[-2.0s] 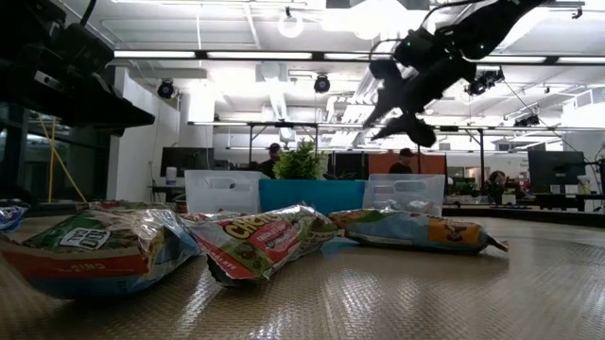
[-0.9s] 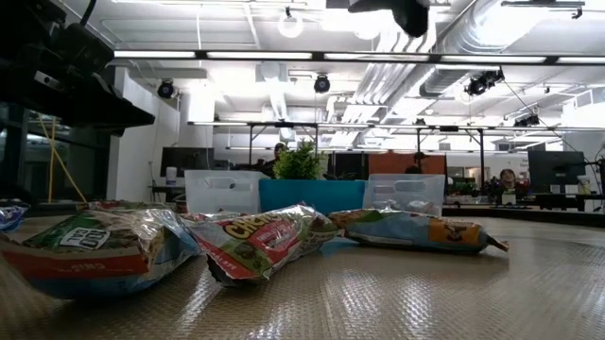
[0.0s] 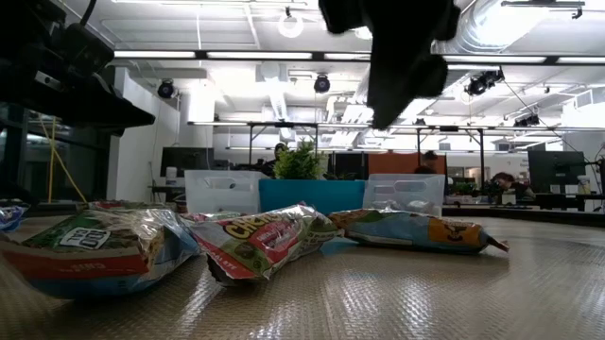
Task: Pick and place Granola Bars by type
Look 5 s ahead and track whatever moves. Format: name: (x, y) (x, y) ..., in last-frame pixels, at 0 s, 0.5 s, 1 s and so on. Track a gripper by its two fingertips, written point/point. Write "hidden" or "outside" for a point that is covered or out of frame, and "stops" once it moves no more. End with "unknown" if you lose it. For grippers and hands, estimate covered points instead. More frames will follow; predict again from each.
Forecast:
blue and orange granola bar: (414, 231) (414, 231) (414, 231) (414, 231) (414, 231) (420, 233) (405, 197) (318, 95) (264, 15) hidden (387, 40)
green and red Chewy granola bar: (260, 243) (260, 243) (260, 243) (260, 243) (260, 243) (259, 243) (250, 244) (244, 245) stops
green, red and blue granola bar: (99, 252) (99, 252) (99, 252) (99, 252) (99, 252) (95, 253) (78, 254) (68, 255) stops
robot's right gripper: (374, 113)/(378, 128) (386, 139)/(388, 152) (389, 171)/(392, 183) (390, 232)/(399, 232) (395, 251)/(405, 249) (438, 261)/(443, 259) (413, 222)/(417, 224) (303, 92)/(310, 102) outside/(252, 5) outside (357, 4)/(361, 7)

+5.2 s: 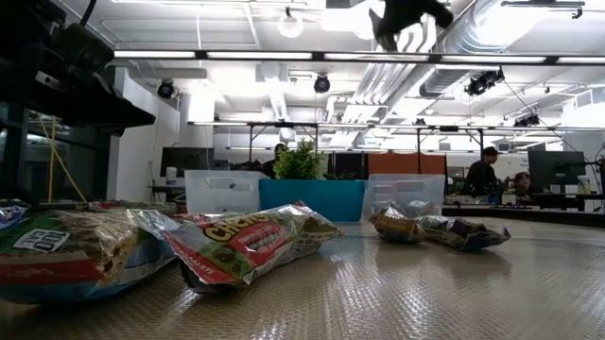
blue and orange granola bar: (387, 40) (396, 120) (409, 167) (412, 172) (412, 188) (412, 205) stops
robot's right gripper: (376, 37)/(380, 39) (391, 124)/(395, 125) (401, 172)/(405, 173) (399, 173)/(405, 176) (381, 160)/(391, 165) (340, 112)/(345, 123) (332, 43)/(336, 57) (343, 13)/(353, 28) (345, 114)/(364, 125) (356, 154)/(381, 162) (362, 174)/(401, 182)

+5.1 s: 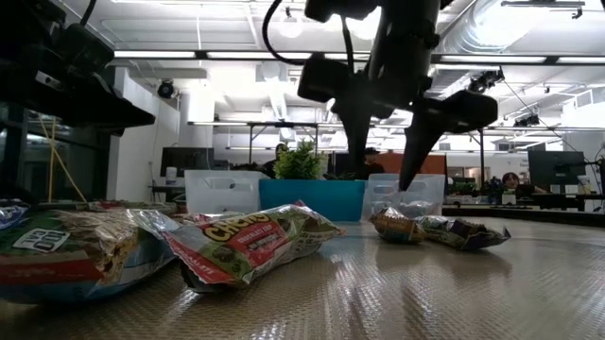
blue and orange granola bar: (396, 226) (396, 226) (396, 226) (396, 226) (396, 226) (395, 226) (375, 217) (345, 164) (338, 64) hidden hidden
green and purple granola bar: (458, 232) (453, 231) (449, 231) (442, 228) (447, 229) (452, 231) stops
robot's right gripper: (359, 180)/(400, 188) (365, 196)/(404, 201) (374, 214)/(414, 219) (362, 222)/(401, 229) (371, 224)/(396, 228) (378, 226)/(387, 227) (356, 220)/(362, 222) (327, 172)/(331, 175) (330, 40)/(332, 44) outside outside

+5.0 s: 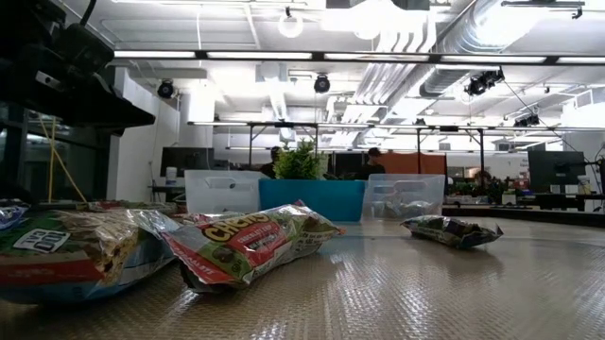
blue and orange granola bar: hidden (395, 57) (394, 128) (396, 169) (397, 176) (398, 187) (399, 198) stops
robot's right gripper: outside (391, 54)/(392, 55) (381, 126)/(383, 127) (389, 169)/(392, 170) (393, 171)/(396, 171) (392, 172)/(401, 173) (385, 128)/(396, 130) (376, 52)/(386, 61) outside/(375, 11) outside/(340, 15) (304, 30)/(326, 49)

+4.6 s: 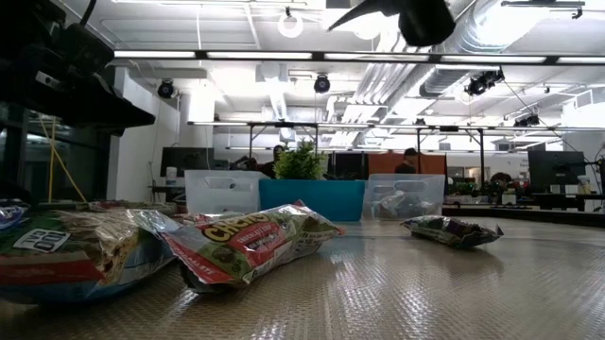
green and purple granola bar: (452, 231) (452, 231) (452, 231) (452, 231) (452, 231) (452, 231) (452, 231) (452, 230) (422, 217) (343, 158) (326, 144)
green and red Chewy granola bar: (244, 245) (244, 245) (244, 245) (244, 245) (244, 245) (244, 245) (244, 245) (244, 245) (228, 245) (221, 246) (220, 246)
green, red and blue granola bar: (68, 255) (68, 255) (68, 255) (68, 255) (68, 255) (68, 255) (68, 255) (68, 255) (51, 257) (45, 258) (44, 258)
robot's right gripper: outside/(327, 24) (338, 46)/(361, 58) (428, 117)/(464, 120) (431, 206)/(482, 207) (425, 233)/(471, 232) (423, 233)/(462, 233) (425, 243)/(460, 243) (433, 244)/(452, 243) (408, 231)/(419, 231) (340, 174)/(348, 176) (292, 126)/(296, 127)

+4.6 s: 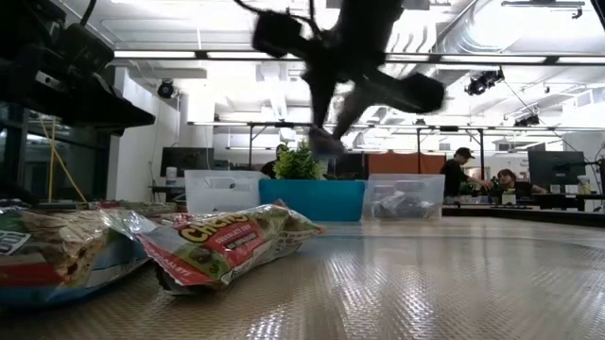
robot's right gripper: (318, 154)/(325, 156) (296, 131)/(299, 132) (315, 146)/(317, 147) (323, 149)/(323, 148) (307, 153)/(306, 153) (341, 197)/(340, 197) (341, 198)/(340, 198) (328, 165)/(328, 169) (283, 72)/(285, 80) outside outside

